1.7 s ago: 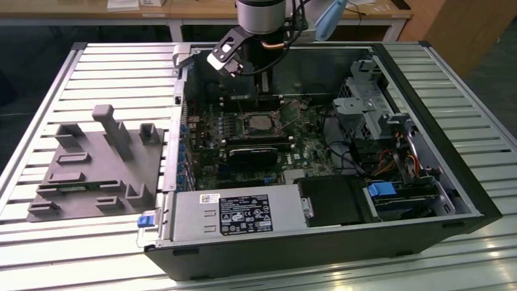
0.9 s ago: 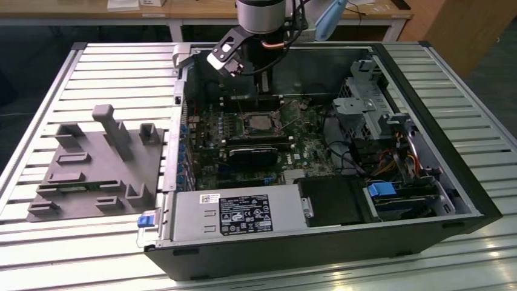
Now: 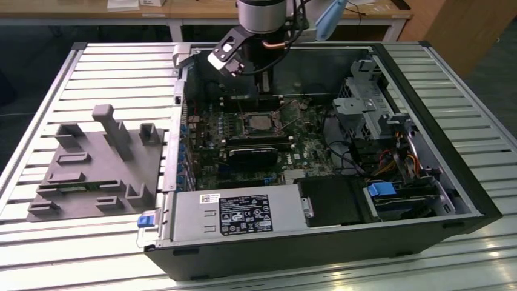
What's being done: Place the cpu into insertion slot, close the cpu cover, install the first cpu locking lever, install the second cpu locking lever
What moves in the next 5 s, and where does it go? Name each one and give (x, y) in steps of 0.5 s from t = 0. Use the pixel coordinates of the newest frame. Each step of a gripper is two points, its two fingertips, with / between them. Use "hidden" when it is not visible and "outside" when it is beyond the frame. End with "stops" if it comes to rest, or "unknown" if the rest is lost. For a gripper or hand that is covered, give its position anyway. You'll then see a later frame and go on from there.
gripper: (265, 105)/(265, 105) (269, 105)/(269, 105) (274, 105)/(274, 105) (279, 105)/(279, 105) (285, 104)/(285, 104) (292, 104)/(292, 104) (300, 104)/(300, 104) (306, 104)/(306, 104) (311, 104)/(311, 104) (311, 105)/(311, 105) (310, 108)/(310, 108)

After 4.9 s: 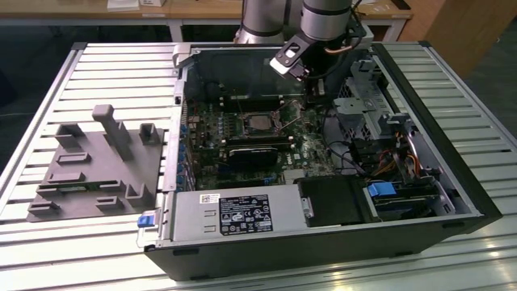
metal CPU socket cover: (285, 116) (285, 116) (285, 115) (284, 115) (284, 115) (283, 115) (283, 114) (282, 114) (280, 113) (278, 112) (275, 112)
gripper: (310, 108)/(310, 108) (309, 110)/(309, 110) (309, 111)/(309, 111) (309, 111)/(309, 111) (306, 111)/(306, 111) (301, 111)/(301, 111) (299, 111)/(299, 111) (299, 111)/(299, 111) (295, 111)/(295, 111) (291, 112)/(291, 112) (287, 112)/(287, 112)

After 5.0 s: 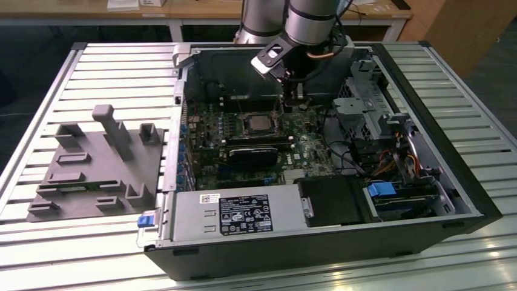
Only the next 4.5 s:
metal CPU socket cover: (275, 112) (273, 112) (267, 117) (261, 122) stops
gripper: (287, 112)/(287, 112) (285, 112)/(285, 112) (284, 112)/(283, 112) (283, 112)/(283, 112) (283, 112)/(283, 112) (279, 113)/(279, 113) (274, 114)/(274, 114) (269, 115)/(269, 115) (265, 116)/(265, 116) (263, 116)/(263, 116)

